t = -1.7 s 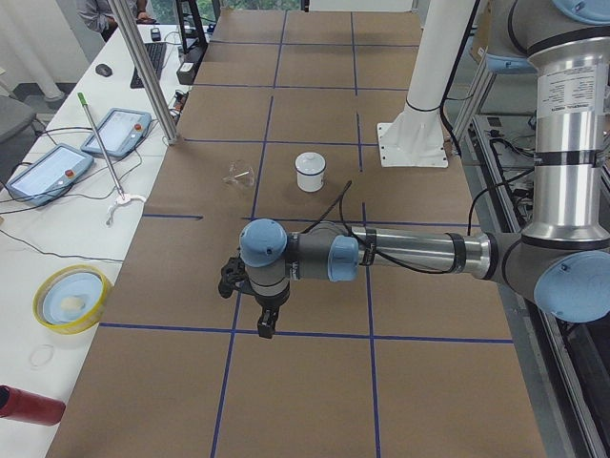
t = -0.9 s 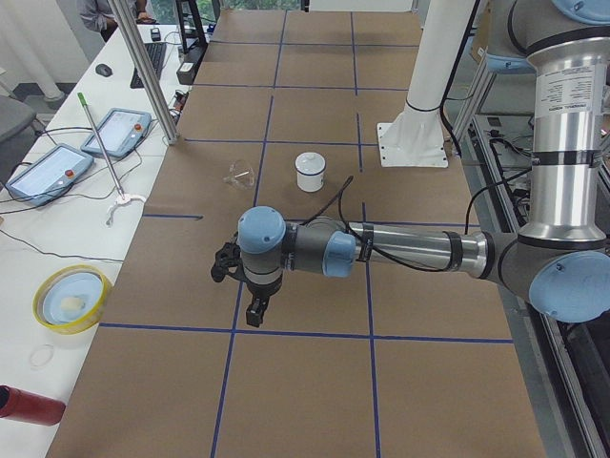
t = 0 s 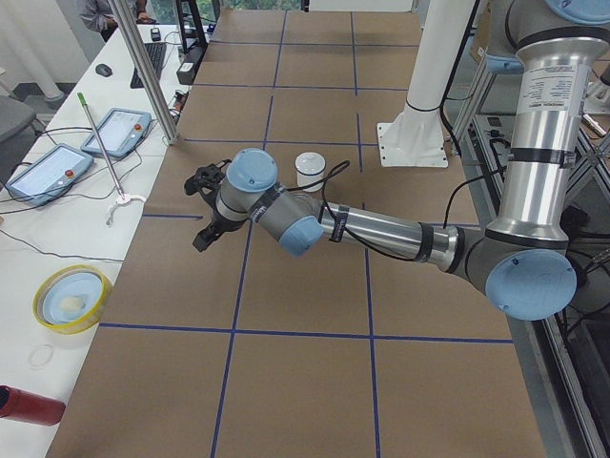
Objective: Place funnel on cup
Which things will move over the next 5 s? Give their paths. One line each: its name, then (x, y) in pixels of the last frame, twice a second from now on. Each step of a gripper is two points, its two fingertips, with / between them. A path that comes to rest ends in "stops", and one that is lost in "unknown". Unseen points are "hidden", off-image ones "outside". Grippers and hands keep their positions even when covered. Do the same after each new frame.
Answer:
white round lid: (310, 162) (310, 162) (310, 162) (310, 162) (310, 162) (310, 161) (310, 160) (302, 161) (303, 173) (313, 196) (317, 204)
black robot gripper: (194, 246)/(201, 251) (239, 210)/(244, 213) (278, 180)/(281, 181) (302, 164)/(302, 161) (307, 161)/(307, 157) (308, 160)/(309, 156) (310, 159)/(311, 156) (302, 159)/(302, 156) (303, 171)/(303, 169) (312, 195)/(313, 192) (316, 203)/(317, 200)

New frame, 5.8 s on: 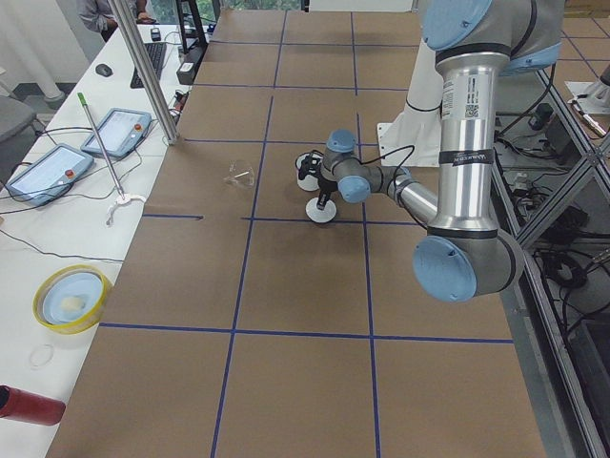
clear glass funnel: (241, 175) (241, 175) (241, 175) (241, 175) (241, 175) (241, 175) (241, 175) (252, 155) (263, 135) (274, 125) (286, 134)
black robot gripper: (319, 209)/(321, 205) (308, 202)/(311, 199) (293, 188)/(297, 187) (267, 159)/(275, 159) (257, 157)/(266, 158) (252, 162)/(259, 162) (246, 167)/(252, 166) (255, 146)/(260, 146) (264, 125)/(269, 124) (274, 114)/(278, 114) (287, 124)/(289, 122)

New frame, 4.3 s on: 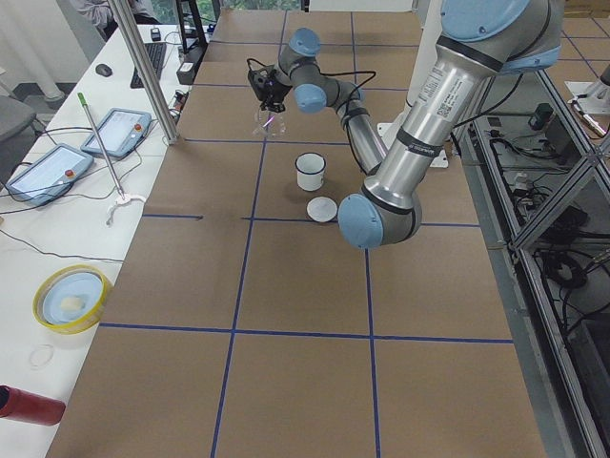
clear glass funnel: (270, 122) (282, 131) (294, 140) (303, 146) (310, 152) (311, 156) stops
black robot gripper: (270, 111)/(274, 111) (282, 121)/(285, 119) (295, 131)/(296, 128) (304, 138)/(305, 135) (312, 145)/(312, 142) (313, 148)/(313, 145) (314, 152)/(314, 148) (298, 160)/(300, 158) (274, 171)/(279, 173) (252, 212)/(261, 216) (239, 294)/(251, 297)

